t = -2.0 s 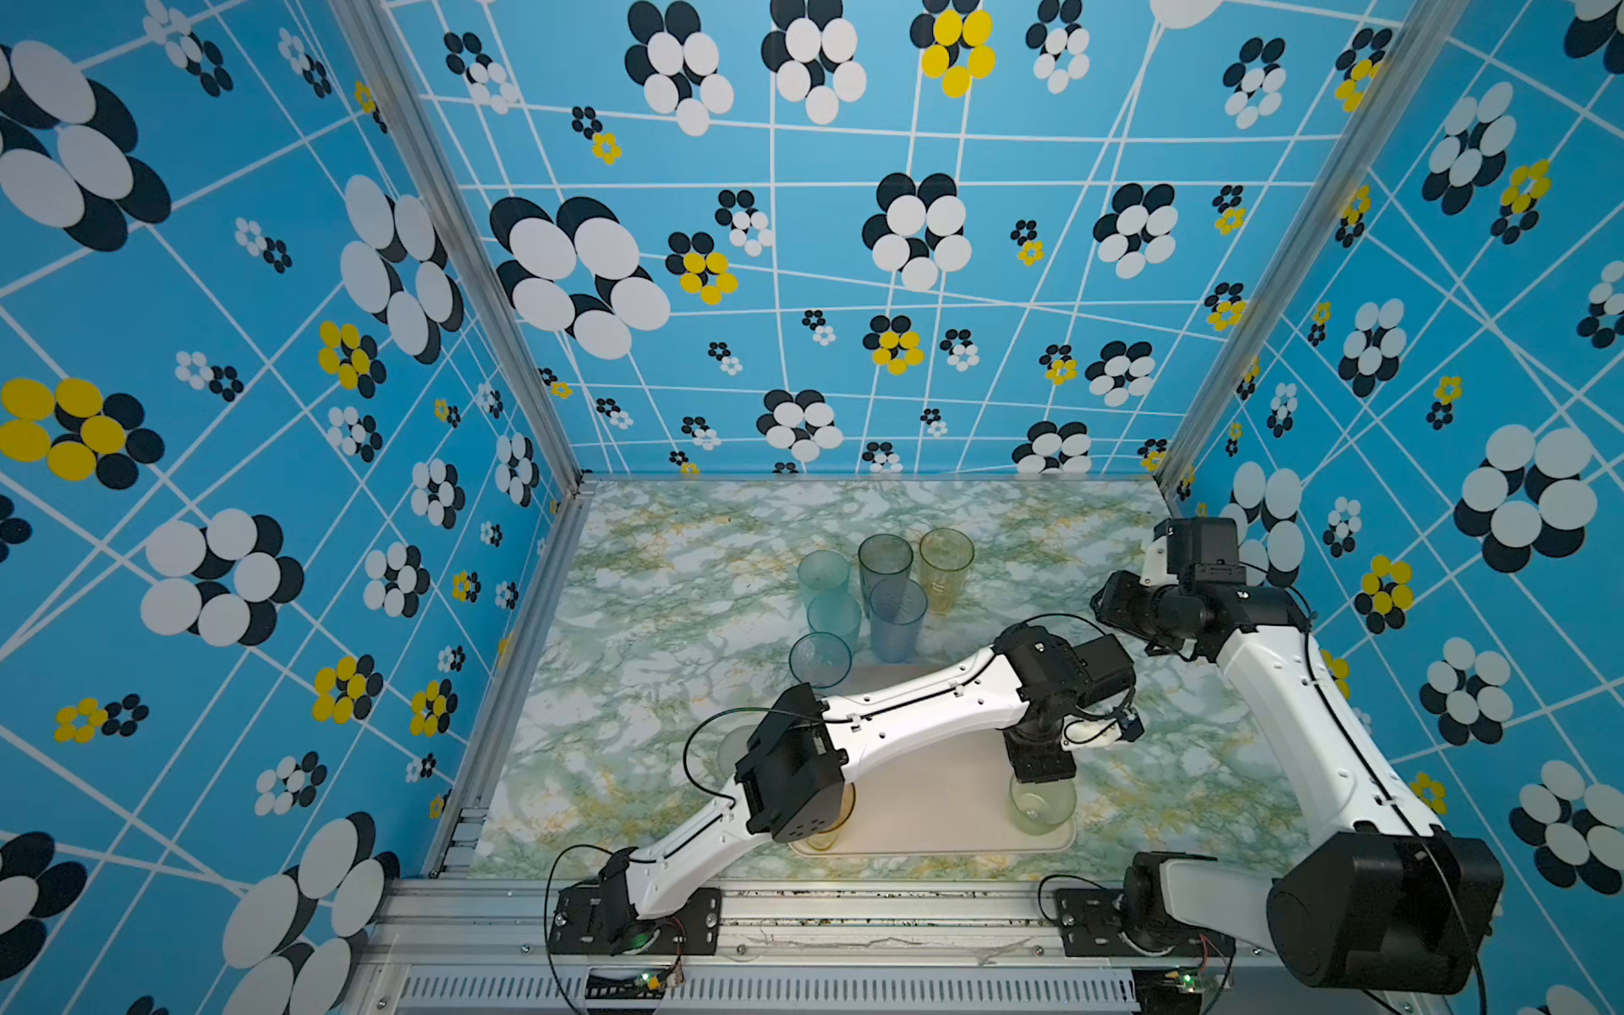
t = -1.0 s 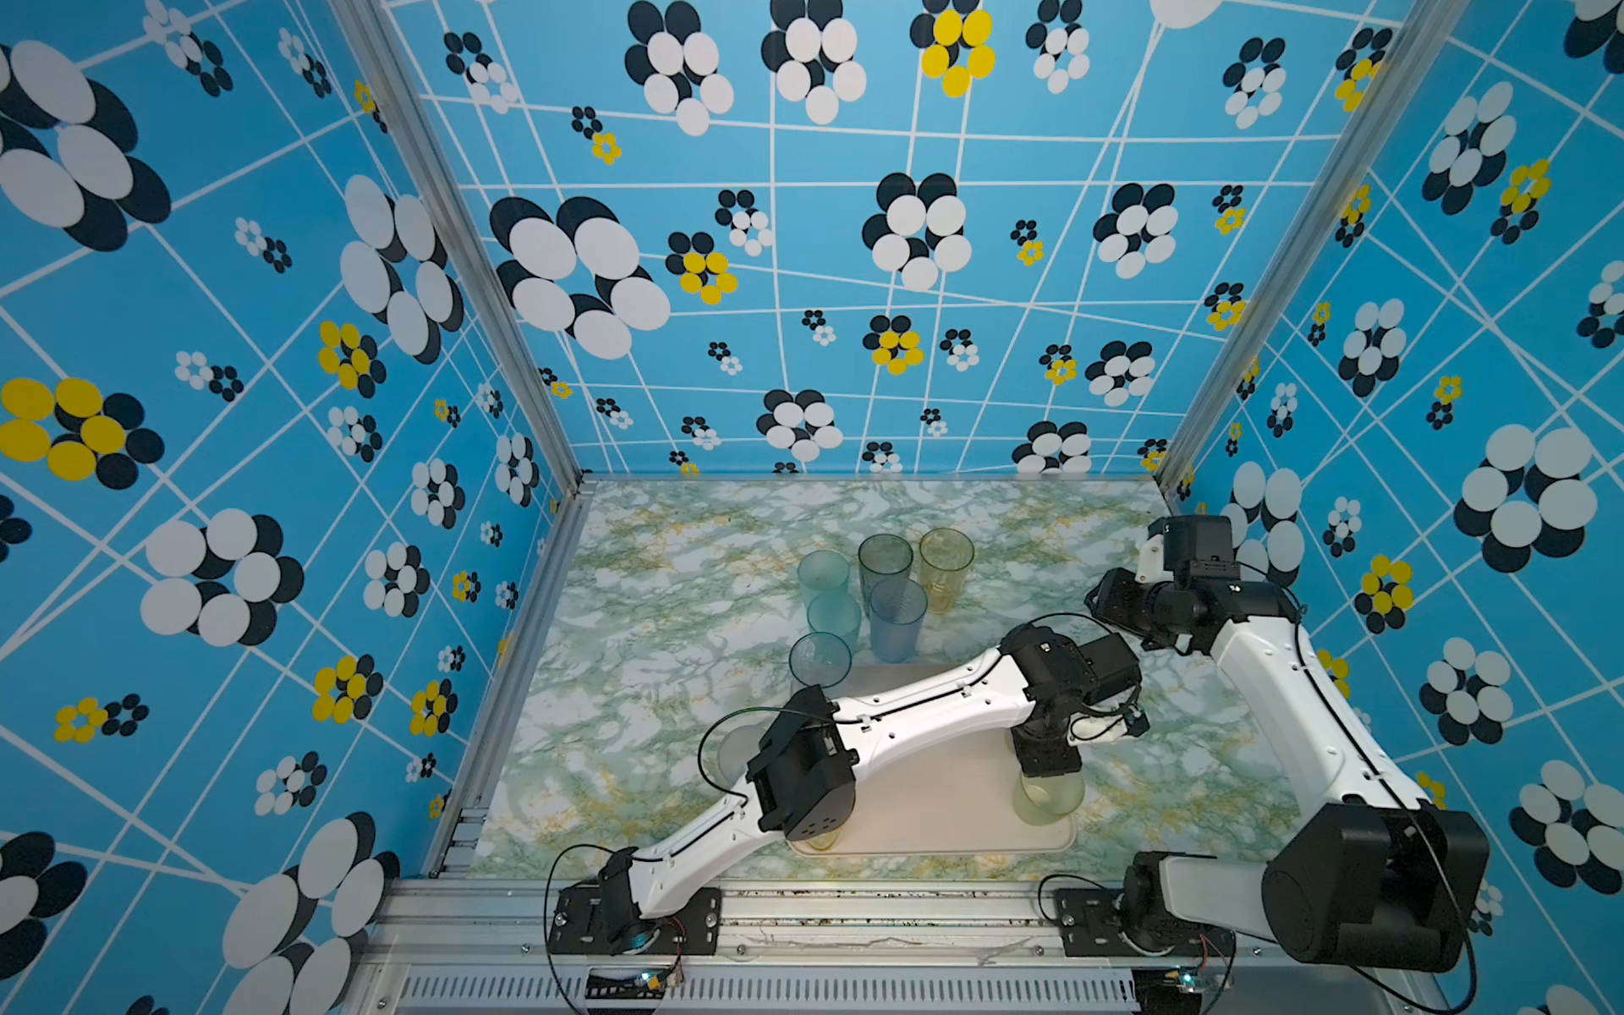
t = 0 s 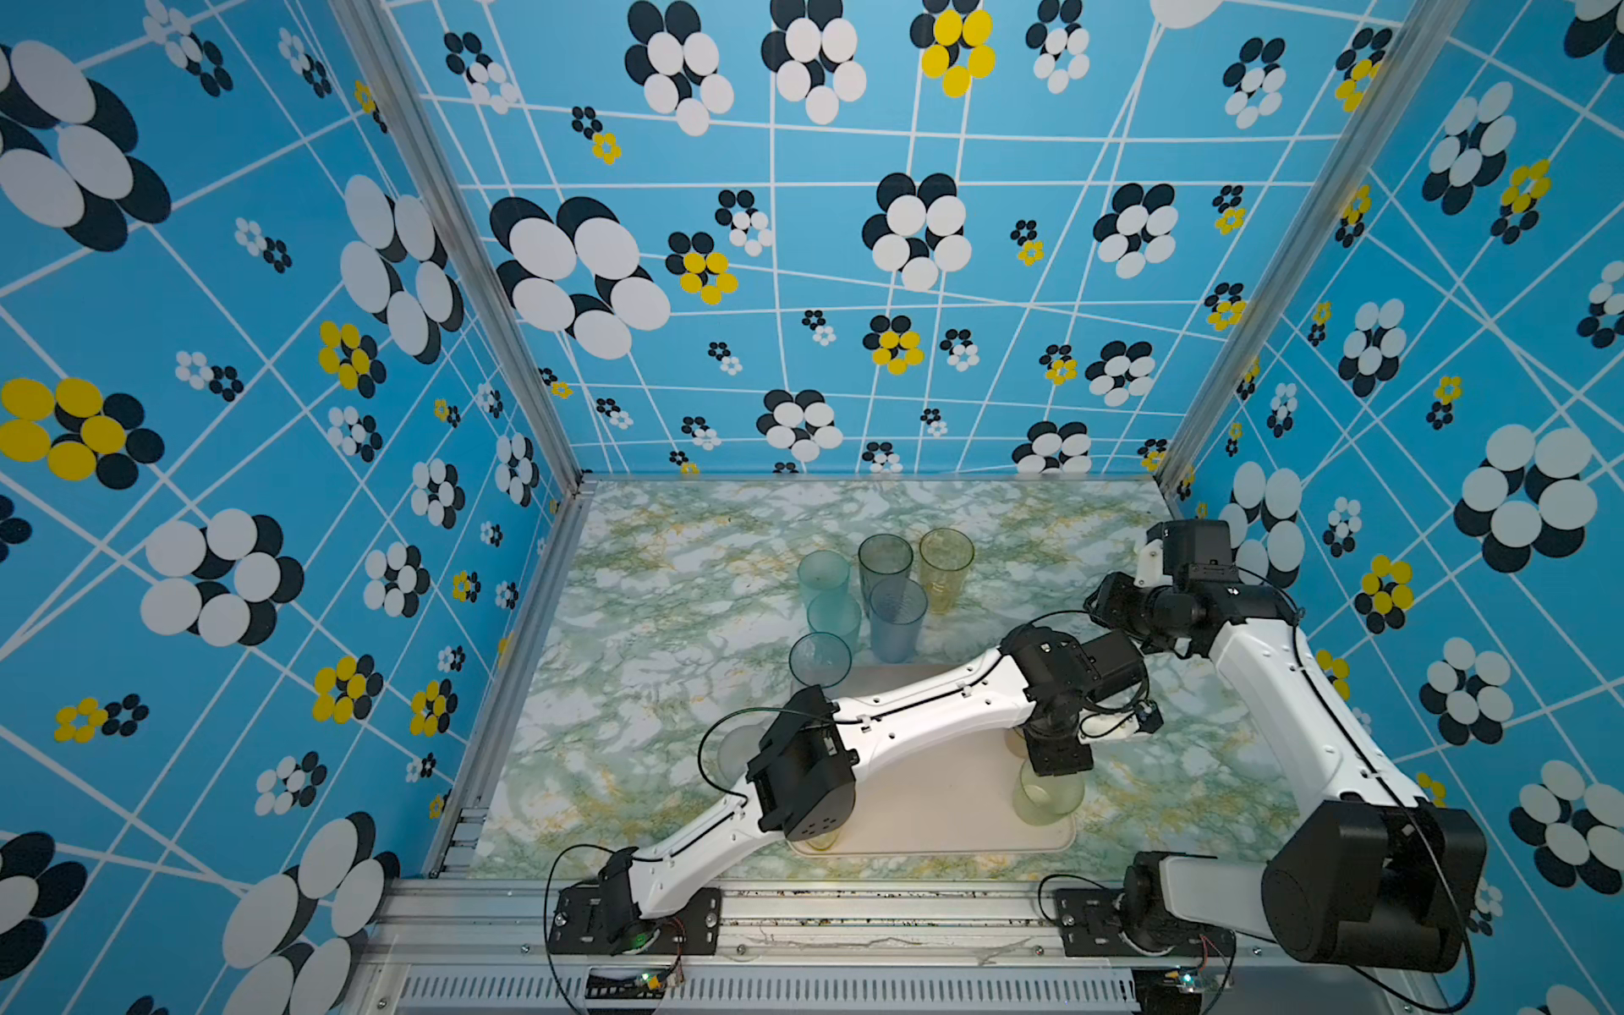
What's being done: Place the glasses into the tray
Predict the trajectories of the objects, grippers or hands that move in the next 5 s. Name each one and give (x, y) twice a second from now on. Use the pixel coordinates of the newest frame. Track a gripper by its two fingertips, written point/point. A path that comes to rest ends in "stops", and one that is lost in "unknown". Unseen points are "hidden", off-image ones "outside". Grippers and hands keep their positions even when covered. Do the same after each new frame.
robot's left gripper: (1059, 749)/(1064, 766) (1064, 746)/(1069, 762) (1069, 719)/(1074, 736) (964, 598)/(975, 610) (771, 590)/(787, 595) (742, 689)/(757, 690) (718, 741)/(732, 740) stops

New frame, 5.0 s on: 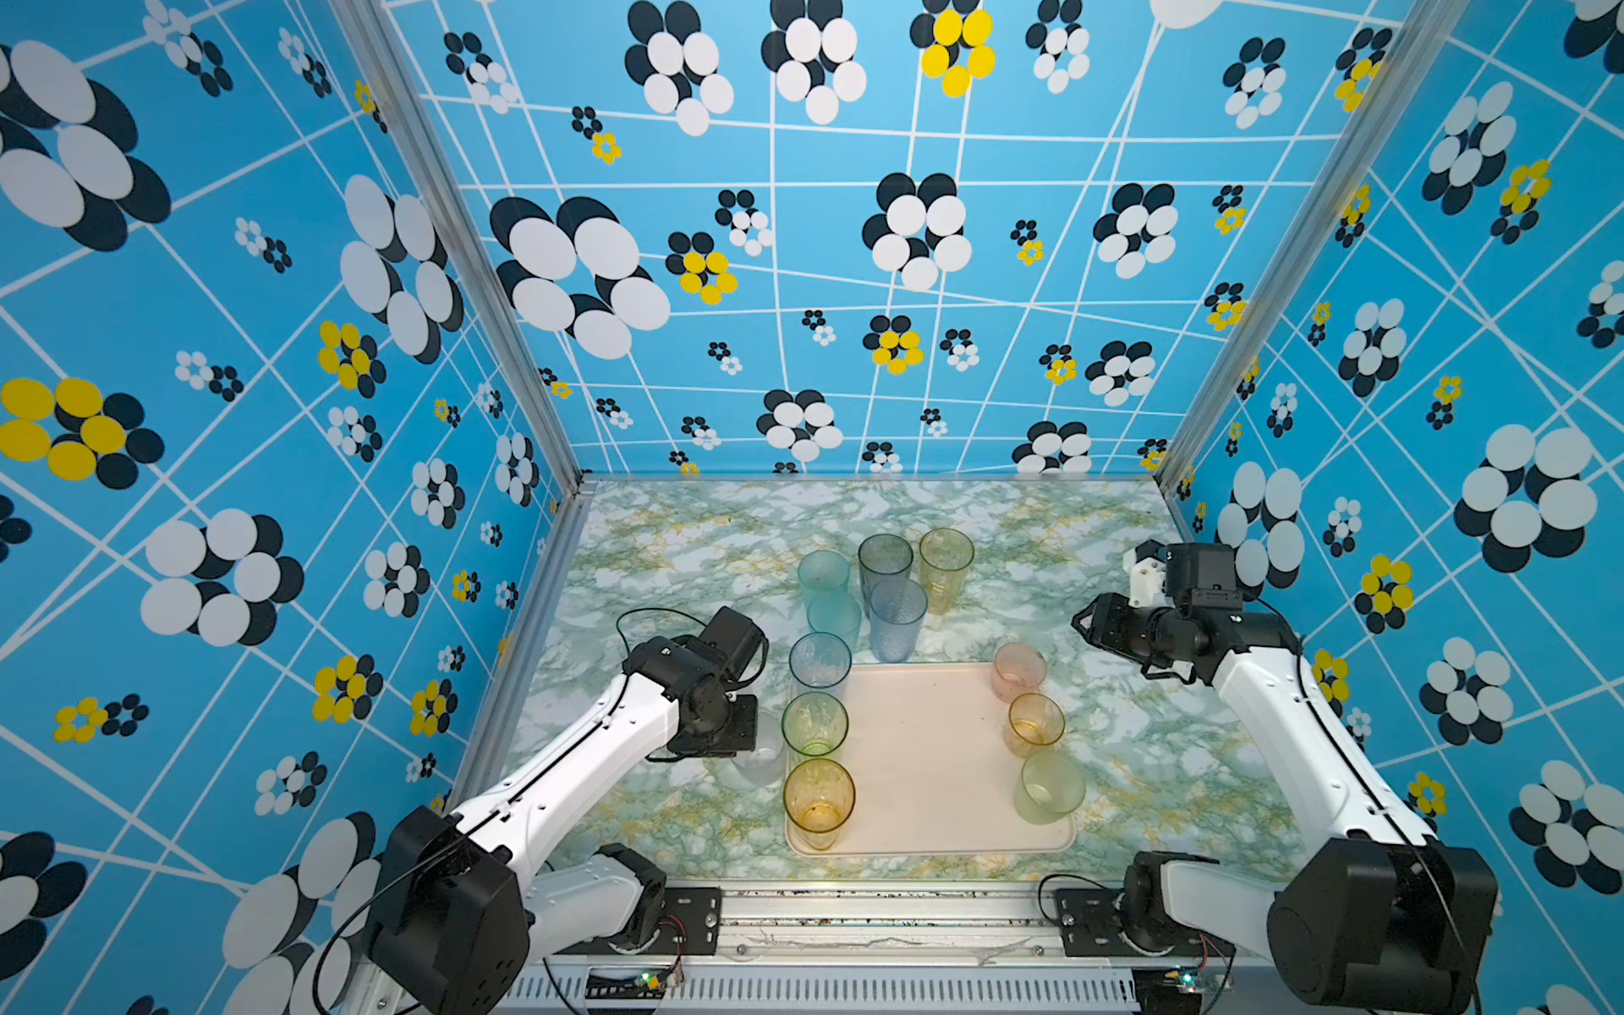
small clear glass: (751, 756) (756, 752) (751, 733) (767, 650) (877, 587) (978, 630) (973, 652) (967, 668) stops
robot's left gripper: (728, 745)/(732, 745) (727, 746)/(730, 746) (719, 723)/(722, 723) (698, 636)/(700, 636) (868, 546)/(871, 547) (955, 618)/(957, 620) (956, 631)/(957, 633) (955, 643)/(956, 644) stops

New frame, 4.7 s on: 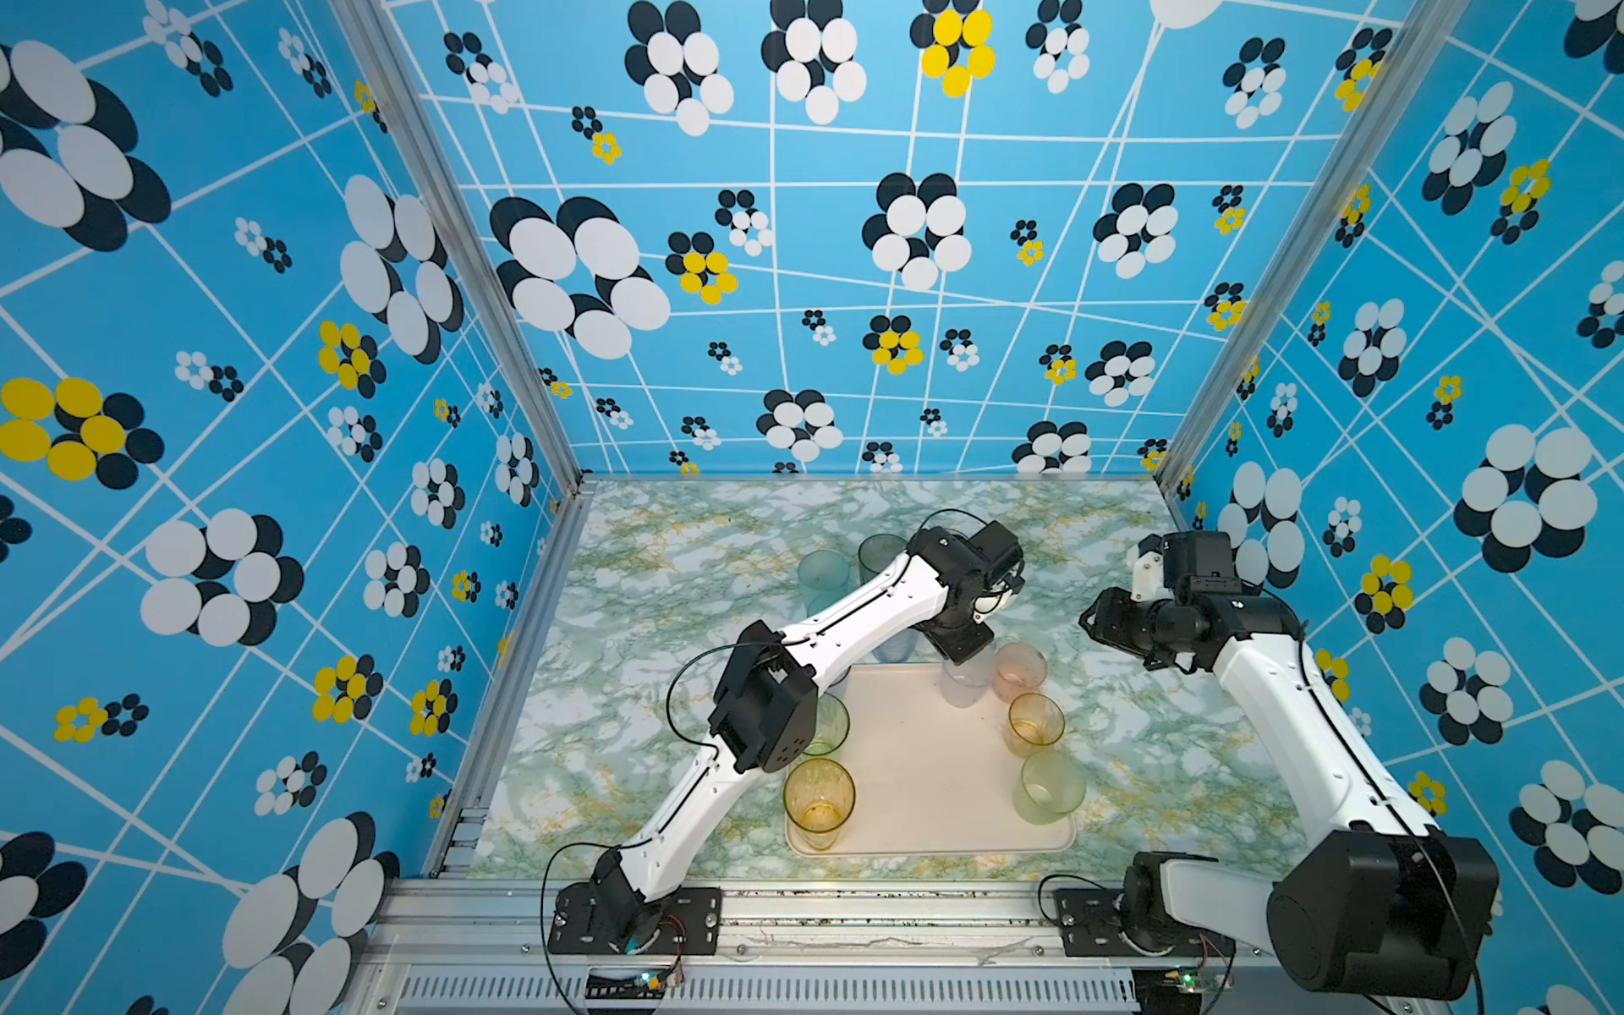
tall yellow glass: hidden hidden hidden hidden (944, 568) (944, 568) (944, 568) (944, 568) (944, 568) (952, 570) (986, 543)
robot's left gripper: (951, 645)/(958, 653) (953, 641)/(962, 651) (958, 620)/(968, 632) (859, 533)/(873, 541) (756, 554)/(771, 556) (741, 559)/(756, 560) (736, 561)/(752, 561) stops
robot's right gripper: (1081, 620)/(1107, 630) (1081, 621)/(1107, 631) (1081, 621)/(1107, 631) (1081, 607)/(1106, 616) (995, 574)/(1015, 575) (972, 533)/(988, 533) (971, 546)/(984, 545) (968, 554)/(979, 553) (969, 552)/(973, 552) (975, 550)/(975, 550) (1023, 531)/(1024, 531)

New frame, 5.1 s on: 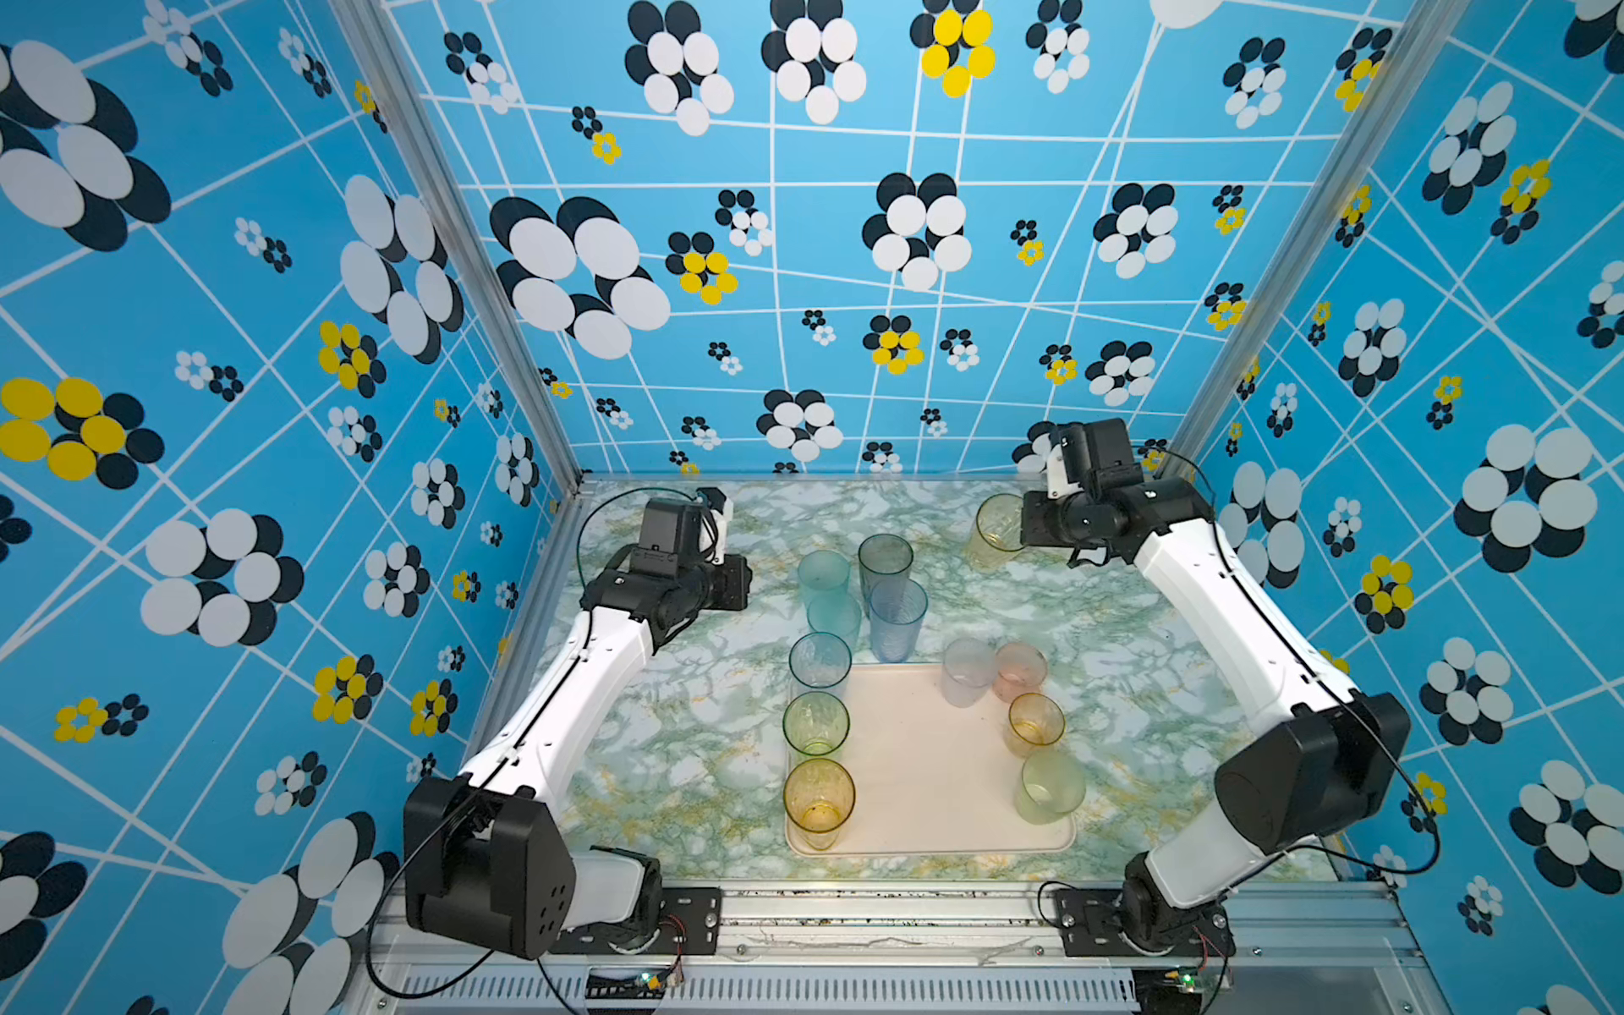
tall yellow glass: (997, 533) (997, 551) (932, 618) (896, 662) stops
robot's right gripper: (1033, 521)/(1034, 521) (1040, 542)/(1041, 541) (959, 602)/(959, 601) (922, 633)/(922, 633) (910, 642)/(911, 641) (907, 639)/(907, 638) (911, 636)/(911, 635) (911, 637)/(912, 636) (910, 634)/(917, 630) (910, 631)/(922, 625) (933, 610)/(948, 605)

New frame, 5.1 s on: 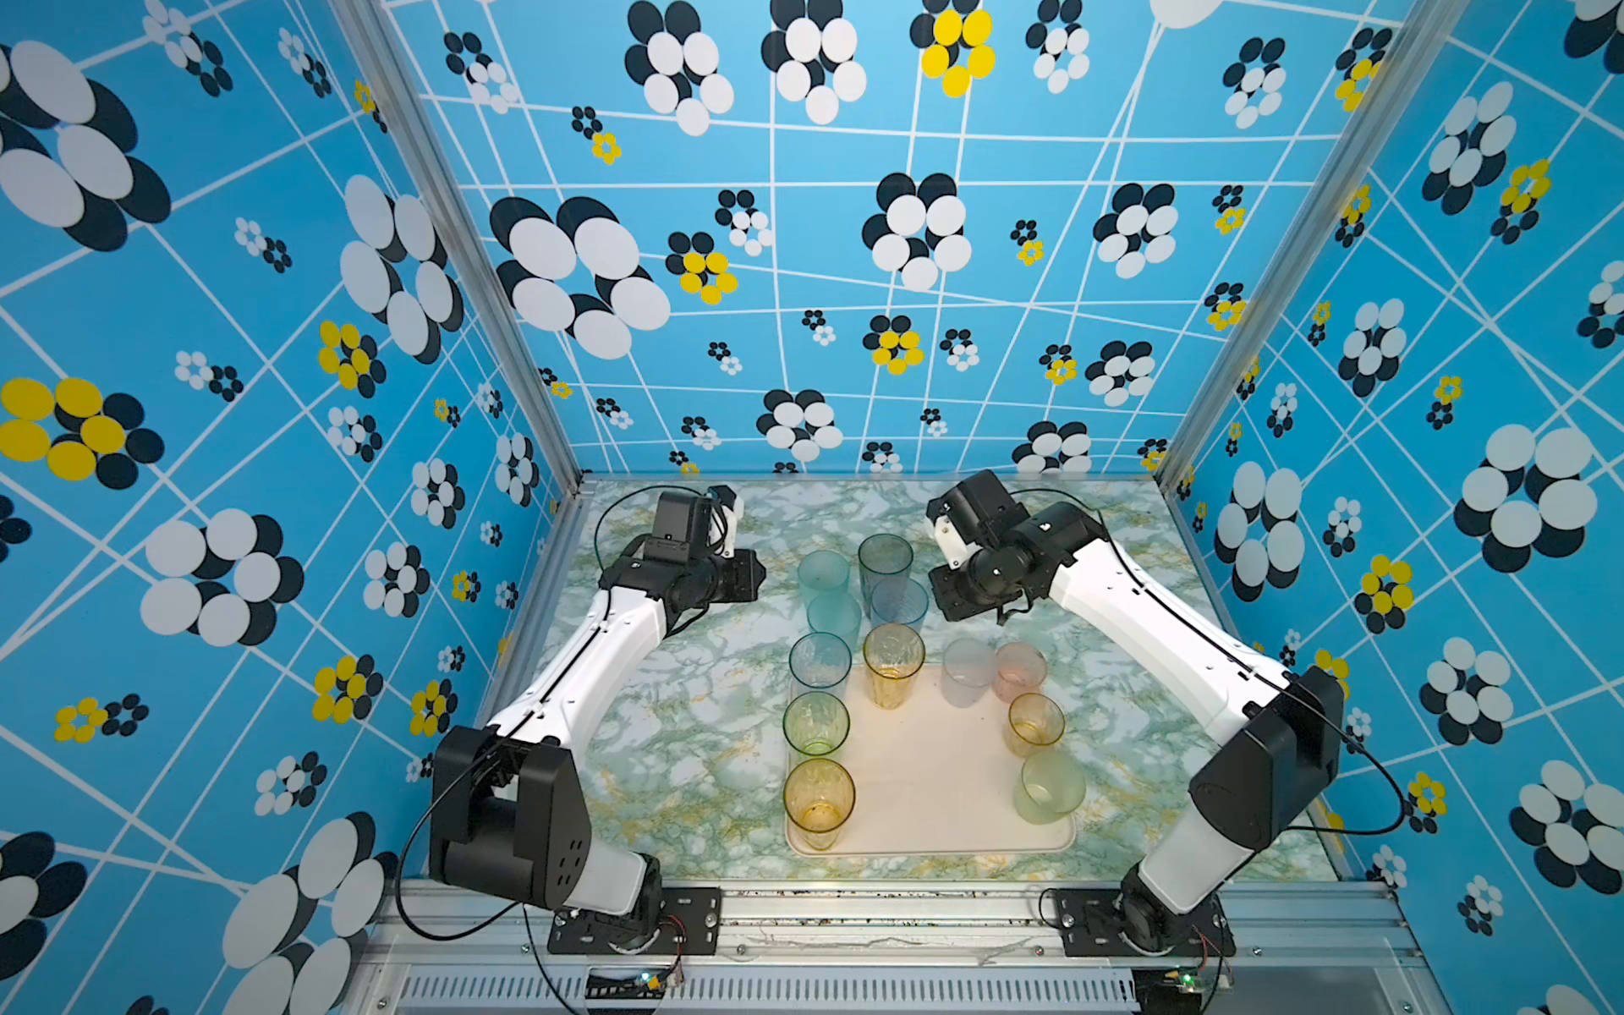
tall blue glass: (896, 619) (896, 619) (896, 619) (896, 619) (896, 619) (896, 619) (898, 617) (906, 617) (926, 617) (952, 609) (987, 568)
robot's right gripper: (938, 603)/(954, 598) (925, 589)/(941, 584) (919, 590)/(934, 586) (917, 596)/(929, 592) (918, 593)/(926, 590) (918, 595)/(924, 593) (922, 595)/(924, 594) (928, 592)/(929, 592) (952, 594)/(954, 593) (980, 588)/(982, 587) (1020, 554)/(1022, 554)

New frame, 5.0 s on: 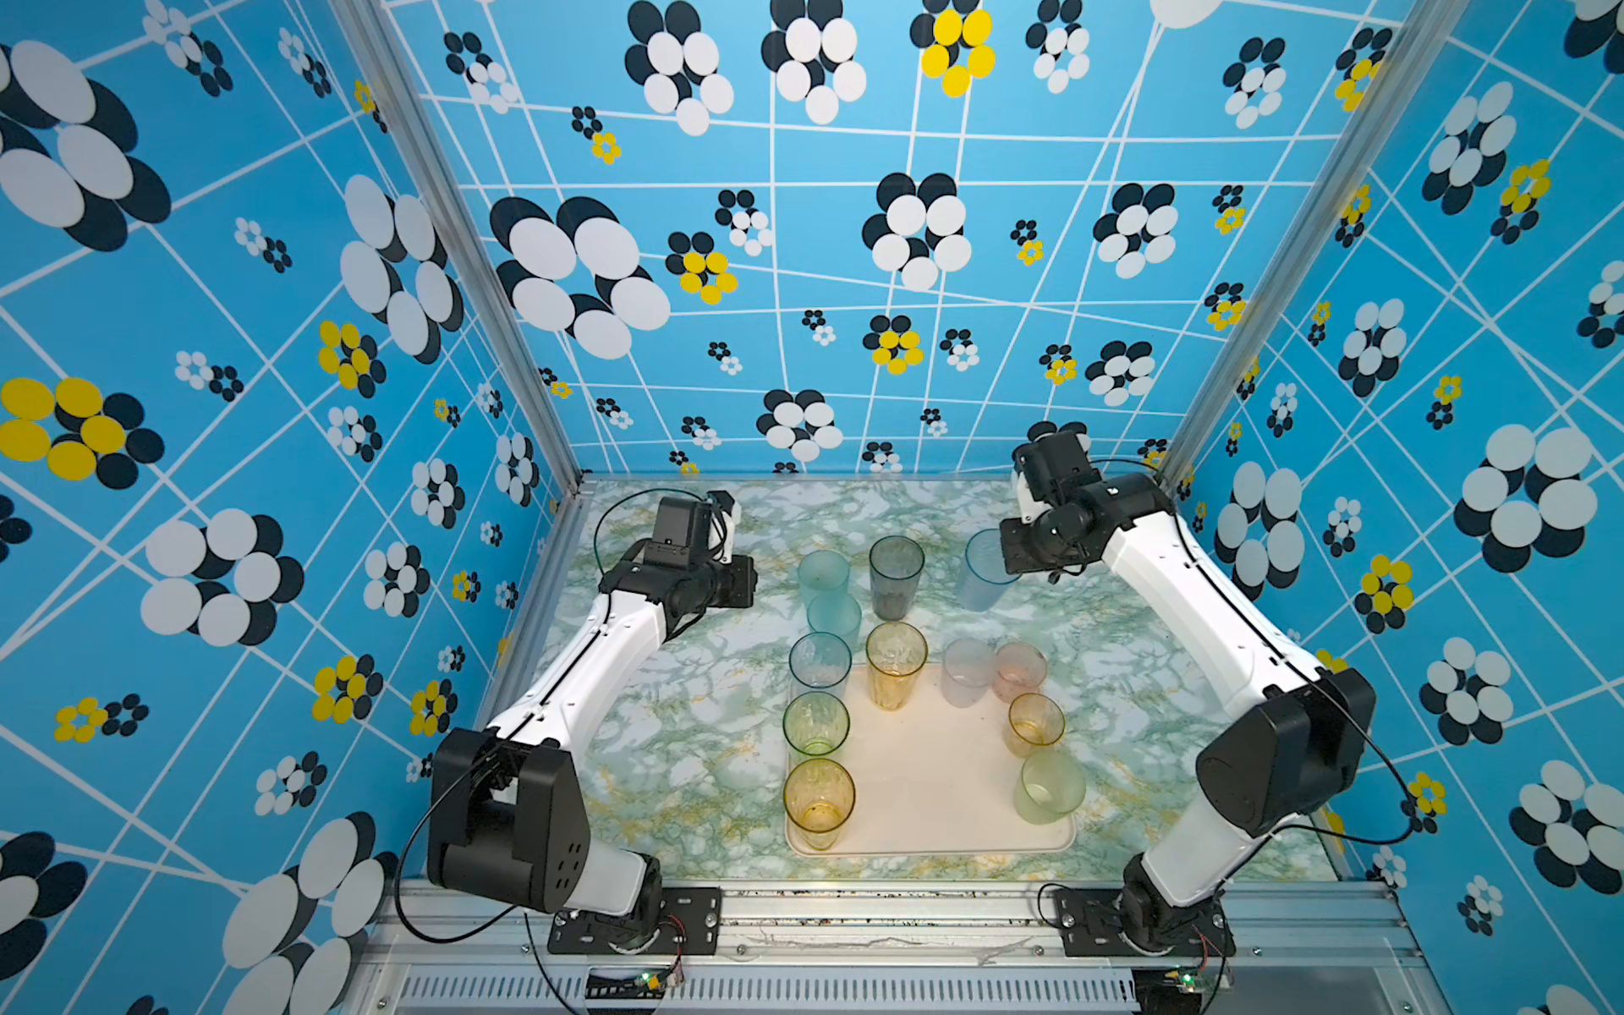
tall blue glass: (987, 568) (1043, 546) (994, 662) (934, 728) (901, 726) (891, 731) stops
robot's right gripper: (1020, 554)/(1022, 554) (1087, 540)/(1089, 540) (1034, 639)/(1036, 638) (962, 699)/(964, 699) (926, 697)/(927, 696) (916, 700)/(918, 699) stops

